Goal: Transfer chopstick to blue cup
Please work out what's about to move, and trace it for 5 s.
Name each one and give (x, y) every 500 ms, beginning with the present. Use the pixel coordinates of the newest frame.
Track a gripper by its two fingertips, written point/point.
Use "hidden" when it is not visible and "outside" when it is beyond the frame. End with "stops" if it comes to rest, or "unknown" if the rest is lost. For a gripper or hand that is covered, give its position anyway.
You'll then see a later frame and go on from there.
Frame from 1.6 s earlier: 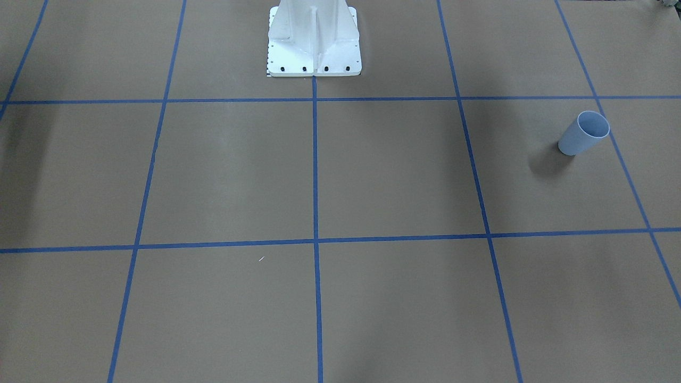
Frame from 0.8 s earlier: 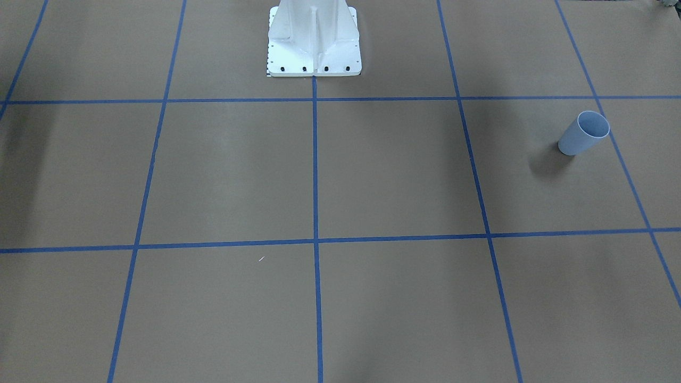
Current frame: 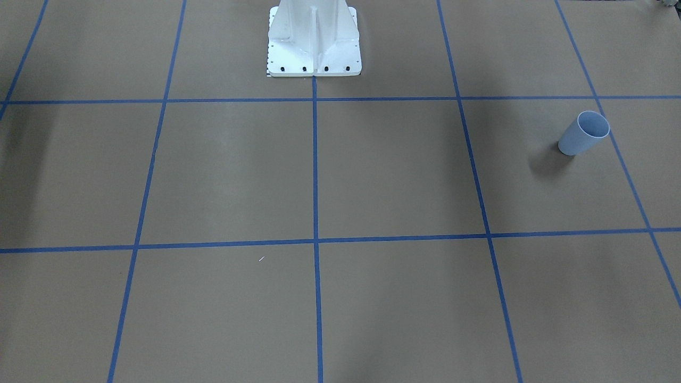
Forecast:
blue cup: (583, 133) (583, 133) (583, 133) (583, 133) (583, 133) (583, 133) (583, 133) (583, 133) (577, 134) (511, 147) (445, 159)
robot's left gripper: outside outside outside outside/(649, 119) (649, 117)/(616, 115) (639, 137)/(607, 137) (629, 137)/(597, 136) (617, 135)/(587, 133) (600, 136)/(592, 136) (578, 133)/(577, 133) (522, 163)/(521, 163)

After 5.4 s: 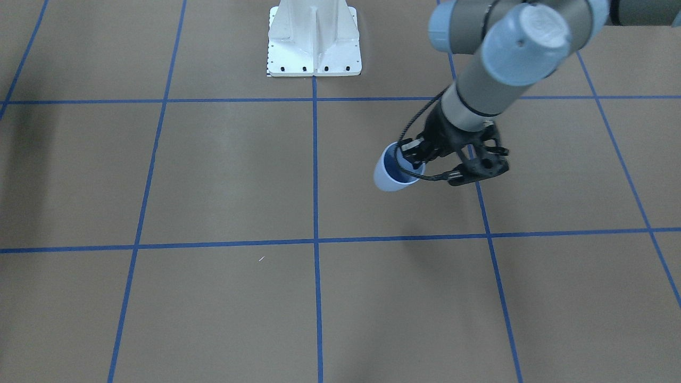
blue cup: (397, 168) (365, 174) (334, 179) (317, 182) stops
robot's left gripper: (424, 165)/(422, 166) (347, 177)/(345, 177) (333, 183)/(332, 183) (336, 178)/(320, 182) (360, 173)/(318, 180) (373, 163)/(329, 168) (376, 162)/(333, 168) (383, 162)/(340, 168) (383, 161)/(341, 166) (385, 162)/(342, 166) (388, 164)/(344, 168)

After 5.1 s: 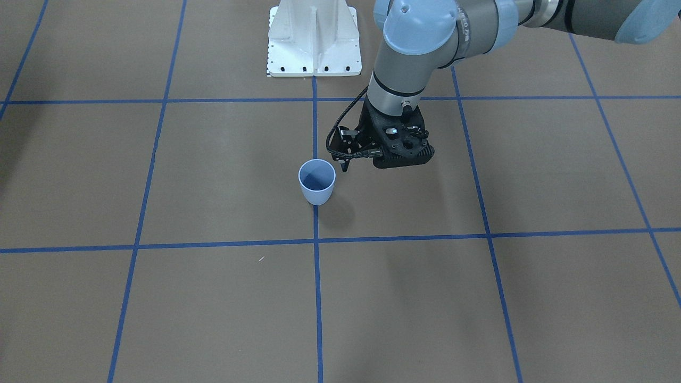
robot's left gripper: (388, 164)/(345, 169) (389, 163)/(346, 167) (391, 160)/(348, 164) (396, 159)/(353, 162) (397, 158)/(354, 161) (396, 157)/(353, 159) (395, 153)/(351, 154) (395, 152)/(351, 153) (395, 152)/(351, 153) (406, 157)/(362, 158) (487, 182)/(441, 181)

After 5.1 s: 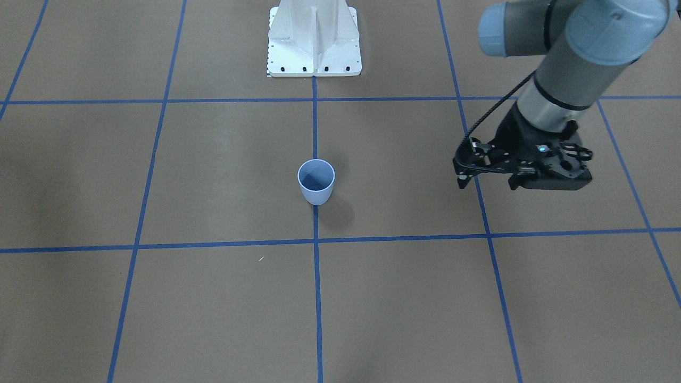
pink chopstick: hidden hidden hidden (282, 116) (293, 121) (306, 126) (314, 134) (318, 143) (322, 152) stops
robot's left gripper: (507, 186)/(459, 185) (640, 211)/(588, 207) outside/(664, 201) outside/(671, 202) outside/(672, 210) outside/(672, 212) outside/(672, 212) outside/(672, 213) outside/(672, 214) outside/(672, 212) outside/(673, 206)
robot's right gripper: outside (18, 104)/(14, 102) (194, 86)/(190, 84) (298, 61)/(293, 60) (328, 67)/(324, 67) (321, 78)/(317, 78) (315, 98)/(312, 97) (322, 109)/(309, 107) (329, 119)/(291, 112) (229, 160)/(185, 158) (26, 191)/outside

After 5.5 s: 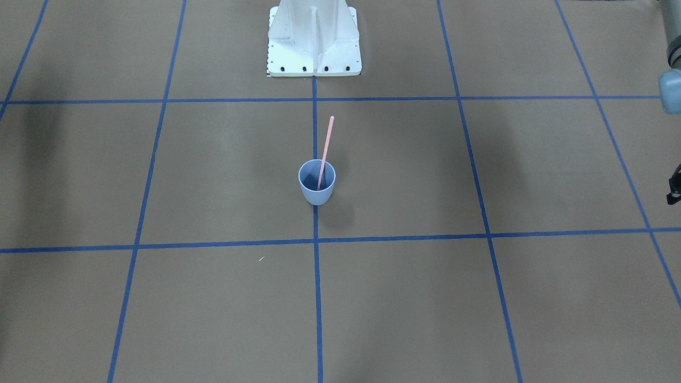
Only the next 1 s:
robot's left gripper: outside/(672, 201) outside/(674, 198) outside

